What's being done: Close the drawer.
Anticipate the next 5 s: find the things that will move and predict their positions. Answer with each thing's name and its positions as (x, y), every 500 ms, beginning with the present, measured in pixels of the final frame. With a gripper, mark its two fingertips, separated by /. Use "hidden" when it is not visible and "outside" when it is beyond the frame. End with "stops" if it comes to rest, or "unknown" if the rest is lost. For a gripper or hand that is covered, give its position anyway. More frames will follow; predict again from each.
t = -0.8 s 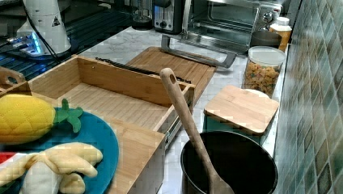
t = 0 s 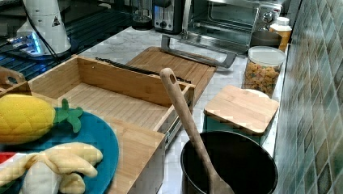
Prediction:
wooden drawer with black handle: (111, 99) (111, 99) (111, 99) (111, 99) (111, 99) (111, 99) (111, 99) (110, 100) (108, 102) (95, 116) (73, 140)
black robot gripper: outside outside (184, 27)/(186, 28) (179, 37)/(182, 38) (171, 53)/(175, 54) (164, 62)/(168, 63) (157, 71)/(161, 72) (154, 77)/(158, 78) (154, 79)/(158, 80) (142, 92)/(146, 93) (121, 112)/(125, 113)

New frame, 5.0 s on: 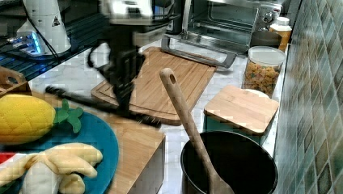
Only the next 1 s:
wooden drawer with black handle: (73, 140) (69, 144) (65, 148)
black robot gripper: (121, 112)/(125, 113) (117, 115)/(122, 116) (114, 118)/(118, 119)

